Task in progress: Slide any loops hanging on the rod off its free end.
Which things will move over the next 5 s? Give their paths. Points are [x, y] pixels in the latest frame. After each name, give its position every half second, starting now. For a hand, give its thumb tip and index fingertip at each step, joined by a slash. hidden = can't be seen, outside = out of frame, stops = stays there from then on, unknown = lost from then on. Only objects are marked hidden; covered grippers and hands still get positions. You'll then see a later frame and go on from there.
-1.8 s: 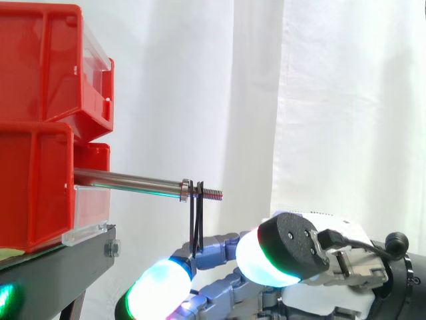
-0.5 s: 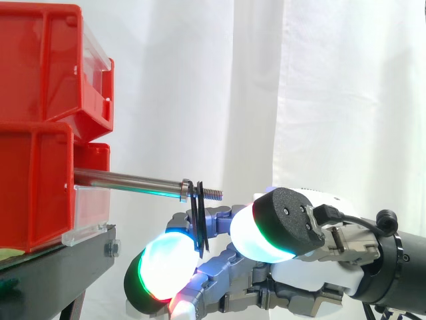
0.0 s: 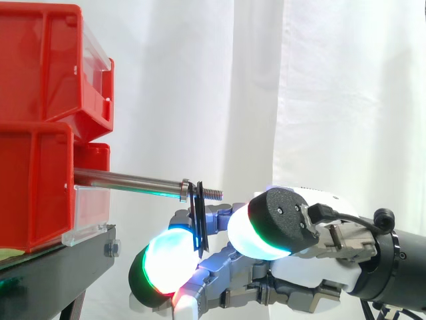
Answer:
black angular loop: [194, 218] [207, 213] [217, 215] [228, 217] [272, 249] [312, 240] [324, 238] [327, 239] [333, 237] stops
black angular loop: [200, 219] [212, 214] [224, 216] [235, 219] [281, 245] [329, 229] [340, 229] [348, 232] [369, 250] hidden hidden
black angular loop: [204, 217] [218, 211] [230, 215] [242, 218] [287, 241] [335, 227] [351, 229] [361, 232] [376, 233] hidden hidden
robot hand with glowing fingertips: [231, 241]/[194, 245] [228, 243]/[218, 232] [238, 248]/[229, 236] [248, 253]/[240, 240] [299, 275]/[291, 261] [344, 258]/[328, 241] [359, 257]/[341, 240] [364, 261]/[344, 241] [374, 263]/[348, 239] [369, 257]/[349, 239] [361, 249]/[348, 240]

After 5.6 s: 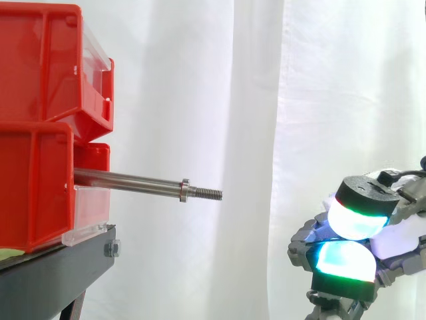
black angular loop: [336, 241] [337, 237] [337, 237] [338, 234] [339, 220] [337, 213] [339, 209] [343, 206] [342, 205] [338, 197] [324, 175]
robot hand with glowing fingertips: [350, 239]/[347, 242] [353, 243]/[349, 240] [355, 245]/[349, 240] [359, 229]/[350, 234] [357, 209]/[350, 220] [354, 211]/[347, 214] [357, 217]/[347, 213] [362, 221]/[350, 215] [361, 219]/[350, 212] [357, 212]/[346, 205] [341, 188]/[329, 182]

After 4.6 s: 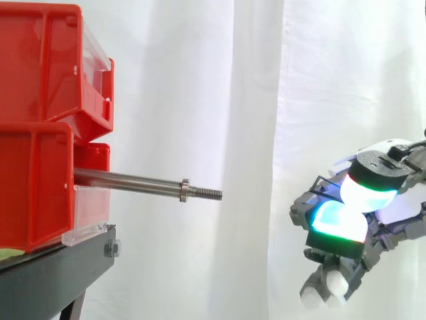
black angular loop: [337, 195] [320, 170] [317, 163] stops
robot hand with glowing fingertips: [356, 210]/[345, 203] [337, 183]/[325, 177] [333, 177]/[322, 170] stops

